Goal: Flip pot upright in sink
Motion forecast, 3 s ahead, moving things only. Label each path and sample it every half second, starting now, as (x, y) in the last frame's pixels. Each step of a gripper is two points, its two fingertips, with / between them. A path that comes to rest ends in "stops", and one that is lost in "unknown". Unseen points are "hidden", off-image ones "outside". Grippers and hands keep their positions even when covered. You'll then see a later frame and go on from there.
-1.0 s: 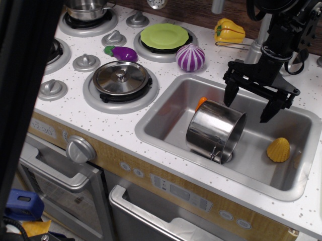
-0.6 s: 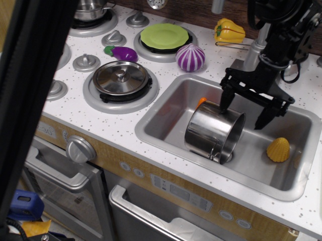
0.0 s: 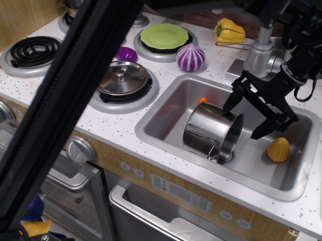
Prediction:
steel pot: (213, 133) (215, 132) (208, 134) (204, 136) (216, 137) (233, 140) (226, 138)
black robot gripper: (224, 110)/(253, 138) (219, 107)/(241, 137) (209, 107)/(225, 138) (204, 107)/(215, 119) (207, 109)/(212, 113) (219, 113)/(225, 117) (210, 113)/(216, 117)

